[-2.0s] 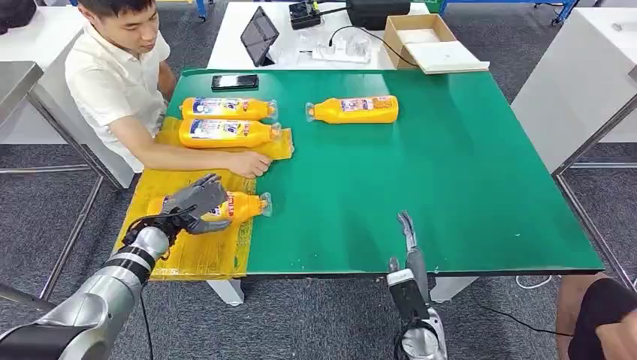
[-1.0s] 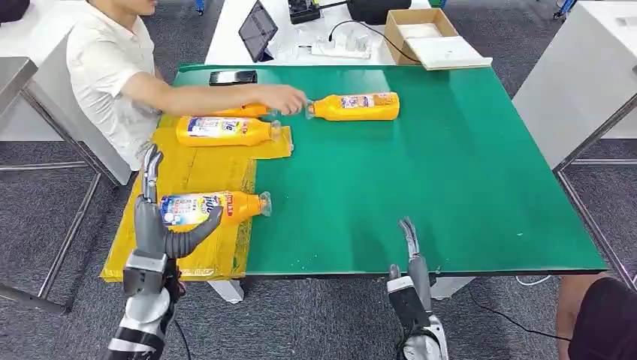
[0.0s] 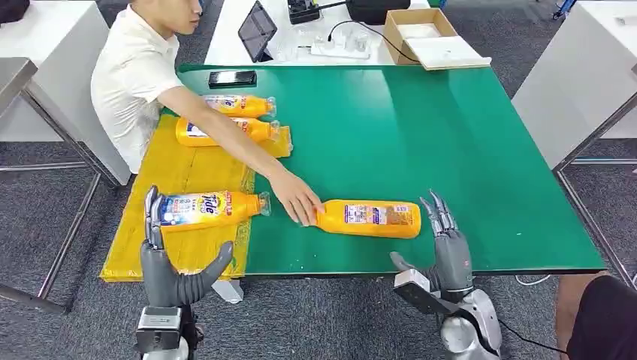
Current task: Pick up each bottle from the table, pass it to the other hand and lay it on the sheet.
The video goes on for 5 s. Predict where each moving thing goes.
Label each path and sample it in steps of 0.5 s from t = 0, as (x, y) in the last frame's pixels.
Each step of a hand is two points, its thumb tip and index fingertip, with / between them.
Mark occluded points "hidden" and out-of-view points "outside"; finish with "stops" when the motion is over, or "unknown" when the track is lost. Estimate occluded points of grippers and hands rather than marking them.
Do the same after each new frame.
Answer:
orange detergent bottle: (208, 209) (212, 186) (216, 165) (216, 154) stops
left robot hand: (229, 244)/(160, 196) (245, 240)/(186, 185) (260, 236)/(209, 177) (263, 235)/(216, 175) (258, 235)/(212, 177) (257, 237)/(210, 179) (250, 245)/(202, 187) (244, 254)/(194, 195) (243, 245)/(193, 188) (245, 242)/(195, 185) (249, 240)/(201, 184)
right robot hand: (392, 254)/(421, 199) (377, 251)/(393, 197) (364, 247)/(368, 195) (361, 239)/(353, 190) (354, 237)/(347, 187) (359, 239)/(350, 190) (381, 249)/(374, 198) (403, 259)/(397, 207) (400, 253)/(398, 203) (397, 249)/(396, 201) (392, 243)/(395, 194)
human hand (seated man's right hand) on the left: (315, 202)/(324, 212) (275, 174)/(283, 190) (243, 151)/(250, 170) (239, 154)/(246, 167) (229, 186)/(233, 193) (231, 186)/(237, 192) stops
human hand on the right: outside outside (631, 216)/(610, 208) outside outside outside outside outside outside (627, 190)/(614, 172) (615, 197)/(603, 179)

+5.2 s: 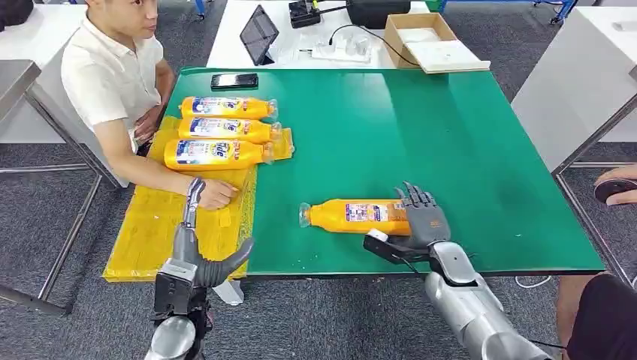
orange detergent bottle: (362, 217) (359, 215) (356, 211) (353, 210) (344, 210) (331, 208) (318, 206) (287, 218) (255, 231) (246, 233) (246, 235)
left robot hand: (251, 240)/(203, 183) (256, 236)/(209, 179) (261, 236)/(215, 179) (258, 236)/(209, 180) (257, 240)/(212, 188) (260, 249)/(226, 201) (263, 258)/(239, 214) (266, 256)/(245, 202) (267, 249)/(248, 187) (263, 245)/(257, 200) (264, 245)/(258, 208)
right robot hand: (389, 239)/(396, 189) (384, 235)/(390, 188) (383, 233)/(385, 193) (383, 234)/(383, 198) (374, 237)/(377, 199) (358, 240)/(367, 198) (343, 243)/(356, 197) (315, 255)/(328, 206) (284, 268)/(296, 217) (271, 271)/(281, 220) (269, 272)/(278, 222)

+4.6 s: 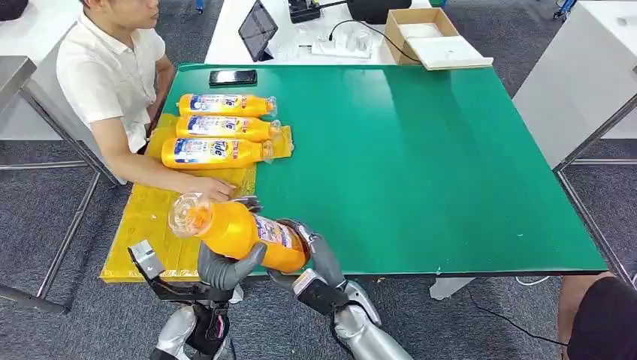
orange detergent bottle: (245, 234) (247, 236) (254, 239) (245, 225) (221, 202) (198, 197) (186, 207) (202, 214) (210, 216) (211, 219) (209, 221)
left robot hand: (263, 245)/(259, 203) (265, 245)/(258, 209) (275, 248)/(267, 209) (269, 233)/(258, 199) (247, 214)/(235, 181) (222, 216)/(215, 174) (204, 227)/(206, 186) (228, 233)/(215, 191) (245, 219)/(233, 181) (245, 206)/(235, 172) (230, 192)/(195, 147)
right robot hand: (269, 271)/(278, 221) (269, 272)/(279, 223) (262, 279)/(279, 211) (279, 279)/(278, 210) (323, 273)/(320, 205) (375, 267)/(399, 196) (375, 281)/(413, 196) (374, 281)/(416, 192) (375, 280)/(416, 189) (376, 279)/(416, 191) (377, 276)/(410, 196)
human hand (seated man's right hand) on the left: (229, 183)/(236, 189) (228, 183)/(235, 189) (164, 148)/(168, 159) (149, 140)/(151, 150) (152, 139)/(156, 149) stops
human hand on the right: outside outside outside outside (575, 306)/(557, 322) (556, 283)/(530, 290) (612, 278)/(556, 285) (601, 293)/(569, 295) (626, 309)/(599, 317) outside outside

